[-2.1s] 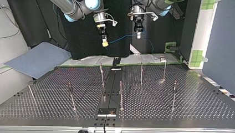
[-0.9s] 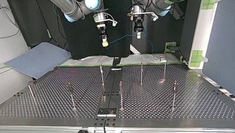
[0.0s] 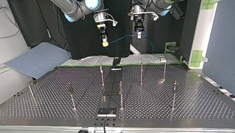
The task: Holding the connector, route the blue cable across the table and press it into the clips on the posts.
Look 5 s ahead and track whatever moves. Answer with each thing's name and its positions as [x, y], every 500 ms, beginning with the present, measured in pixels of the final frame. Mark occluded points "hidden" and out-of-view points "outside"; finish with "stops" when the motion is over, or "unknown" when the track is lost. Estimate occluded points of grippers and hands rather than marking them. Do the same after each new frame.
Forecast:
blue cable with connector: [137, 38] [140, 36] [140, 37] [143, 40] [147, 43] [153, 48] [159, 54] [163, 61] [167, 67] [168, 71] [169, 72]
robot's left gripper: [139, 38] [144, 34] [143, 35] [150, 43] [155, 46] [163, 52] [171, 58] [177, 66] [185, 75] [187, 81] [189, 85]
robot's right gripper: [106, 44] [106, 40] [107, 40] [110, 48] [118, 56] [127, 58] [132, 63] [137, 68] [139, 78] [141, 82] [140, 83]

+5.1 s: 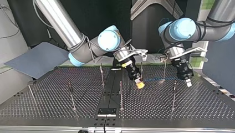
blue cable with connector: [169, 72] [170, 74] [169, 76] [168, 77] [168, 76] [167, 75] [164, 66] [164, 66] [165, 68] [165, 69] [167, 73]
robot's left gripper: [190, 86] [193, 91] [189, 96] [190, 97] [190, 92] [185, 83] [184, 75] [184, 72] [172, 74] [168, 78] [162, 84]
robot's right gripper: [141, 83] [141, 86] [139, 88] [136, 90] [136, 89] [137, 88] [137, 88] [135, 88] stops

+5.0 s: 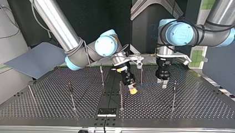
blue cable with connector: [167, 73] [167, 73] [167, 73] [167, 71] [167, 68] [167, 68] [167, 67] [164, 67] [160, 67] [156, 68] [154, 69]
robot's left gripper: [162, 85] [161, 91] [164, 89] [162, 81] [157, 70] [154, 66] [152, 64] [152, 66] [152, 70] [151, 75] [153, 78]
robot's right gripper: [134, 89] [133, 89] [134, 88] [133, 83] [130, 74] [127, 67] [125, 63] [123, 63] [120, 67] [116, 69] [113, 70]

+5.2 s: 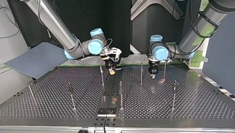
robot's left gripper: [153, 77] [151, 71] [150, 64] [143, 62] [133, 58] [131, 64] [132, 68] stops
robot's right gripper: [113, 70] [113, 70] [113, 70] [111, 70] [111, 71] [110, 71] [110, 71] [109, 71] [109, 71] [109, 72] [107, 72]

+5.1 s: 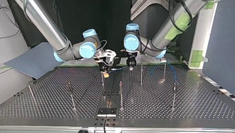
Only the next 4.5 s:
blue cable with connector: [150, 68] [146, 68] [145, 68] [145, 72] [145, 76] [145, 80] [144, 83] [143, 86] [143, 85] [142, 80]
robot's left gripper: [131, 70] [131, 72] [131, 73] [131, 76] [132, 82] [133, 92] [134, 97] [138, 99] [137, 93] [134, 85]
robot's right gripper: [107, 73] [103, 77] [98, 80] [95, 82] [95, 82] [94, 85] [90, 87] [86, 90] stops

